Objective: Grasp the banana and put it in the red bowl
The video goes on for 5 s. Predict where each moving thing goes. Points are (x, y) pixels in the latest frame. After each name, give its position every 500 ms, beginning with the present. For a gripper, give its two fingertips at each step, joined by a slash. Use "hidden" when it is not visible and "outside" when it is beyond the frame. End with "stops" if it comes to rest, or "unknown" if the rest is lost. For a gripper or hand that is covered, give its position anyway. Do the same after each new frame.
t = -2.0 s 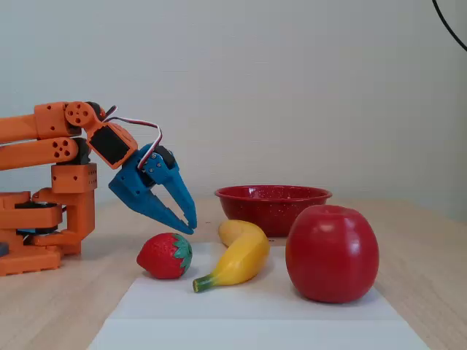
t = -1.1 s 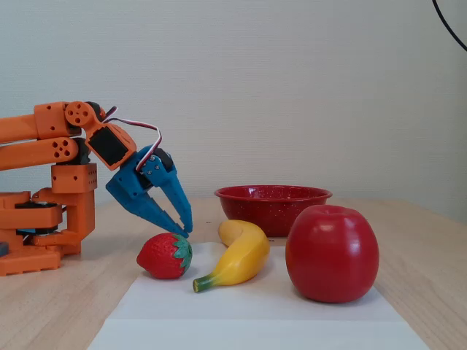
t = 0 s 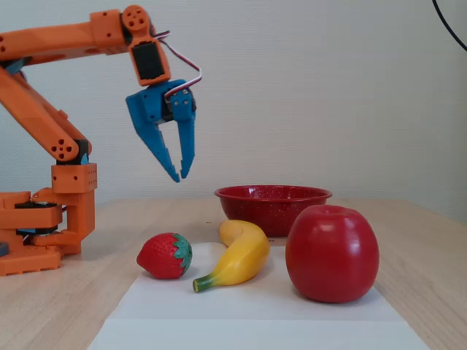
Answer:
yellow banana: (240, 255) (240, 255) (240, 255) (240, 255) (240, 255) (240, 255) (240, 255) (240, 255) (235, 255) (232, 224) (233, 184)
blue gripper: (178, 182)/(183, 178) (198, 179)/(205, 175) (199, 195)/(235, 192) (200, 211)/(266, 210) (192, 227)/(290, 211) (185, 241)/(284, 233) (196, 250)/(282, 244) (208, 258)/(280, 255) (218, 255)/(268, 258) (224, 224)/(265, 231) (225, 187)/(266, 195)

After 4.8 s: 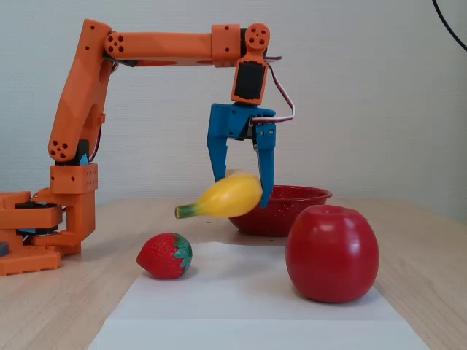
yellow banana: (228, 196) (241, 166) (251, 138) (253, 130) (253, 156) (258, 179) (262, 187) stops
blue gripper: (222, 198)/(263, 208) (231, 172)/(271, 175) (239, 149)/(276, 145) (243, 144)/(271, 133) (244, 168)/(271, 155) (246, 184)/(272, 171) (243, 170)/(264, 159) (234, 138)/(246, 130) (225, 115)/(230, 110) (227, 143)/(231, 136) (232, 181)/(233, 173)

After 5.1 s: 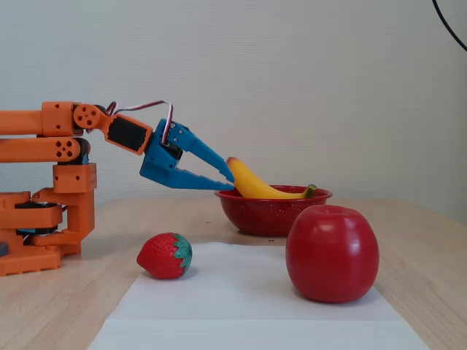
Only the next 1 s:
blue gripper: (233, 188)/(233, 181) (219, 203)/(220, 197) (196, 230)/(198, 224)

